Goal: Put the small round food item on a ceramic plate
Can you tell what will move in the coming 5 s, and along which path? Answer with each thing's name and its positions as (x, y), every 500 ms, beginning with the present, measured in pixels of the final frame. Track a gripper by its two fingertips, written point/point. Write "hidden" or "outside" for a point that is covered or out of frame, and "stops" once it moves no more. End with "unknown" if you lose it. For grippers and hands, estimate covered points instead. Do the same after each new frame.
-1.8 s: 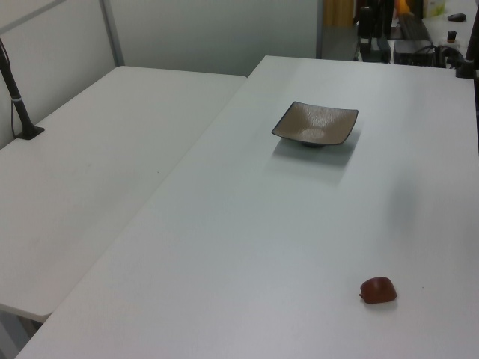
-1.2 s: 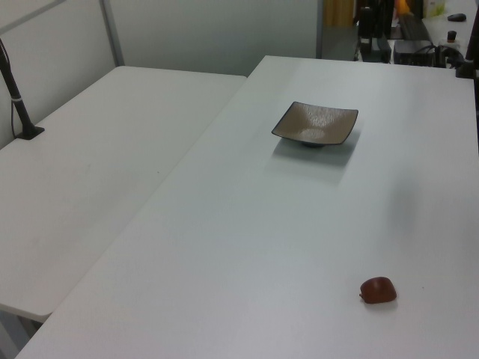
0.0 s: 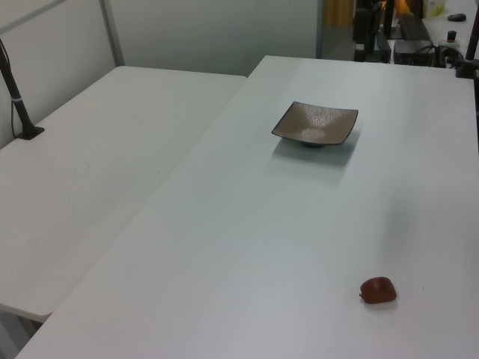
small round reddish-brown food item: (378, 290) (378, 290) (378, 290) (378, 290) (378, 290) (378, 290) (378, 290) (377, 288) (372, 283) (343, 211) (317, 145)
gripper: (368, 56)/(360, 64) (373, 94)/(379, 107) (389, 156)/(407, 174) (397, 224)/(417, 250) (392, 240)/(410, 267) (381, 259)/(394, 289) (375, 270)/(388, 302) (378, 285)/(385, 301) (375, 287)/(376, 292) (348, 222)/(348, 226) (319, 146)/(318, 149)

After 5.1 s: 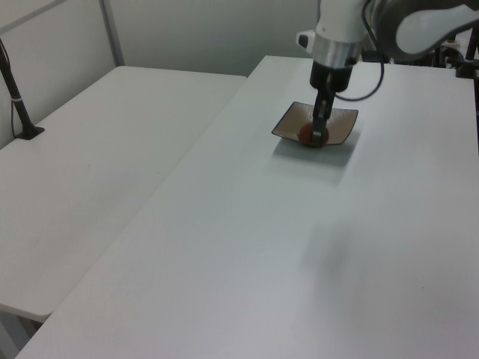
small round reddish-brown food item: (314, 135) (318, 104) (323, 102) (317, 113) (312, 126) stops
gripper: (316, 138)/(316, 141) (321, 107)/(320, 110) (325, 107)/(325, 109) (320, 116)/(320, 119) (315, 126)/(315, 131) (315, 122)/(314, 136) (311, 95)/(307, 109) (342, 42)/(339, 53) (354, 43)/(347, 53) (350, 63)/(343, 74) (351, 62)/(343, 73)

